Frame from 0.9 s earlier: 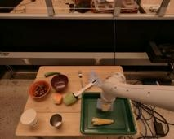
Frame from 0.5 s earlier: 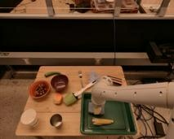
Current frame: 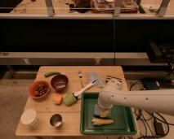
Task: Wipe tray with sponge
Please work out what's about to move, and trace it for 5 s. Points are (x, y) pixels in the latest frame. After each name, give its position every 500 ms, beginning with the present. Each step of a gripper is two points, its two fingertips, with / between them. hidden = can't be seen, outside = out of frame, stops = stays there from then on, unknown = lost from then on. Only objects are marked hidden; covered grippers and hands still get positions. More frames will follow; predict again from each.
blue sponge: (102, 111) (115, 110) (115, 106) (106, 107) (110, 109) (114, 112) (116, 108) (108, 106) (99, 109) (104, 113) (116, 114)
yellow corn cob: (102, 122) (102, 122) (102, 122) (102, 122) (102, 122) (102, 122) (102, 122) (102, 122) (102, 122) (104, 123) (112, 125)
robot's right gripper: (100, 112)/(98, 104) (115, 111)/(114, 103) (114, 105)/(113, 98) (100, 107)/(99, 99) (96, 111)/(94, 103) (108, 113)/(106, 105) (117, 108)/(116, 100) (108, 105)/(107, 97) (95, 109)/(93, 102) (100, 113)/(98, 105) (116, 115)/(114, 106)

